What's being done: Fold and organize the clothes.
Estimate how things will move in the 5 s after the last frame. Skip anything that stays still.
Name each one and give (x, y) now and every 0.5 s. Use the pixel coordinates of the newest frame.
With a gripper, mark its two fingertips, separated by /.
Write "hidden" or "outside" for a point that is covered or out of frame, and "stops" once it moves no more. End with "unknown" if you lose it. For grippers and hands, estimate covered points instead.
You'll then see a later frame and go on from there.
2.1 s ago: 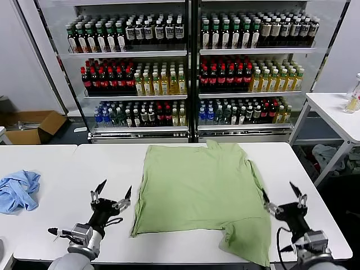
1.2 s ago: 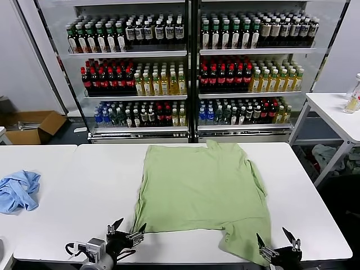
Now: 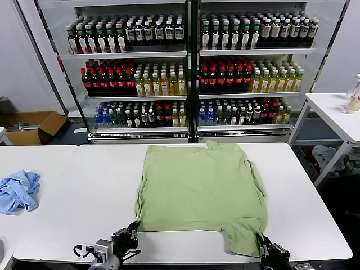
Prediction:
green polo shirt: (203, 193) (201, 195) (195, 205) (194, 199) (194, 188) (194, 188) (194, 187) (194, 187) (194, 187) (192, 189) (191, 200)
robot's left gripper: (136, 225)/(139, 226) (133, 223)/(134, 224) (119, 236)/(120, 237) (118, 223)/(119, 223) (125, 197)/(126, 197) (131, 188)/(132, 189) (122, 189)/(131, 191) (117, 199)/(137, 202) (122, 208)/(133, 209) (126, 210)/(127, 211) (119, 222)/(120, 222)
robot's right gripper: (259, 235)/(257, 235) (263, 231)/(261, 232) (265, 244)/(263, 245) (261, 221)/(259, 221) (253, 197)/(251, 197) (250, 189)/(248, 189) (256, 193)/(243, 196) (268, 207)/(246, 210) (259, 210)/(249, 211) (256, 212)/(254, 213) (260, 223)/(258, 223)

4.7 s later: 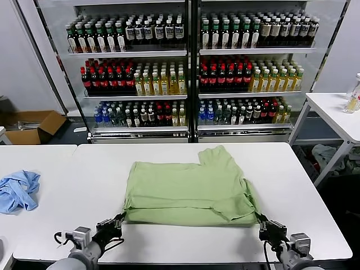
green polo shirt: (191, 192) (190, 206) (190, 208) (190, 208) (190, 208) (190, 208) (190, 208) (190, 208) (190, 208) (190, 209) (190, 213)
robot's left gripper: (124, 212)/(125, 212) (118, 228)/(119, 228) (102, 211)/(115, 213) (107, 186)/(128, 189) (116, 175)/(134, 178) (120, 170)/(137, 173) (120, 171)/(137, 174) (128, 174)/(135, 176) (132, 177)/(133, 177) (128, 175)/(129, 175) (125, 182)/(126, 182)
robot's right gripper: (258, 213)/(257, 214) (260, 228)/(258, 229) (272, 201)/(255, 204) (252, 161)/(232, 163) (238, 149)/(219, 150) (232, 152)/(214, 154) (229, 155)/(212, 156) (223, 157)/(216, 157) (221, 158)/(220, 158) (228, 152)/(227, 152) (238, 170)/(237, 170)

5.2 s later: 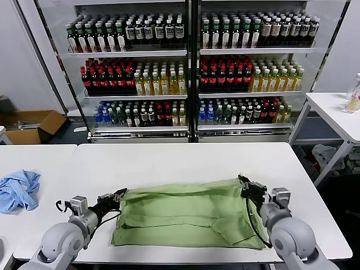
green polo shirt: (190, 215) (189, 219) (189, 221) (189, 221) (189, 221) (189, 221) (179, 219) (132, 213) (153, 215) (159, 216) (162, 216)
robot's left gripper: (125, 188)/(126, 188) (123, 198)/(124, 198) (121, 206)/(123, 206) (111, 201)/(126, 202) (110, 211)/(132, 211) (119, 213)/(129, 212) (114, 203)/(116, 203) (70, 188)/(72, 188) (129, 193)/(131, 193) (163, 195)/(164, 195) (177, 195)/(182, 195)
robot's right gripper: (241, 178)/(240, 178) (249, 195)/(247, 195) (250, 208)/(248, 208) (257, 202)/(241, 204) (261, 205)/(235, 209) (262, 205)/(236, 209) (267, 200)/(241, 204) (270, 192)/(244, 196) (271, 190)/(245, 194) stops

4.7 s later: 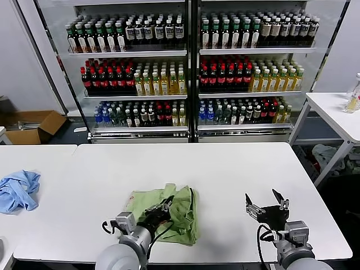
green polo shirt: (162, 216) (162, 216) (162, 217) (162, 217) (158, 216) (152, 215) (120, 208) (89, 201) (132, 202) (151, 200) (162, 204)
robot's left gripper: (170, 197)/(171, 196) (180, 194)/(189, 193) (134, 196)/(155, 195) (118, 206)/(138, 206) (126, 209)/(133, 209) (123, 201)/(124, 201) (57, 184)/(58, 184) (95, 180)/(96, 180) (161, 185)/(162, 184) (176, 176)/(180, 175) (146, 169)/(164, 168)
robot's right gripper: (272, 191)/(246, 194) (271, 188)/(245, 192) (264, 185)/(239, 189) (263, 185)/(238, 190) (262, 186)/(237, 190) (261, 185)/(236, 189) (263, 184)/(238, 188) (270, 183)/(244, 188) (271, 183)/(246, 188) (273, 184)/(247, 188) (249, 191)/(226, 195)

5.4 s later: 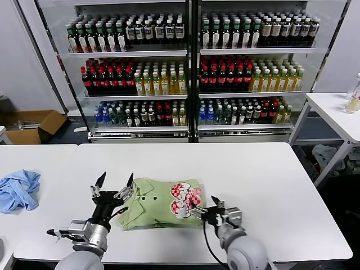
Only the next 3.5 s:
green polo shirt: (162, 204) (162, 204) (174, 202) (186, 201) (193, 200) stops
robot's left gripper: (107, 172)/(132, 173) (96, 179)/(122, 180) (93, 181)/(119, 182) (96, 176)/(122, 178) (97, 171)/(123, 175) (100, 167)/(126, 171) (104, 159)/(129, 164) (104, 157)/(129, 163)
robot's right gripper: (212, 197)/(191, 201) (201, 200)/(189, 201) (198, 195)/(197, 195) (221, 184)/(220, 184) (240, 178)/(229, 181) (260, 155)/(237, 160) (277, 150)/(252, 155) (277, 152)/(253, 157)

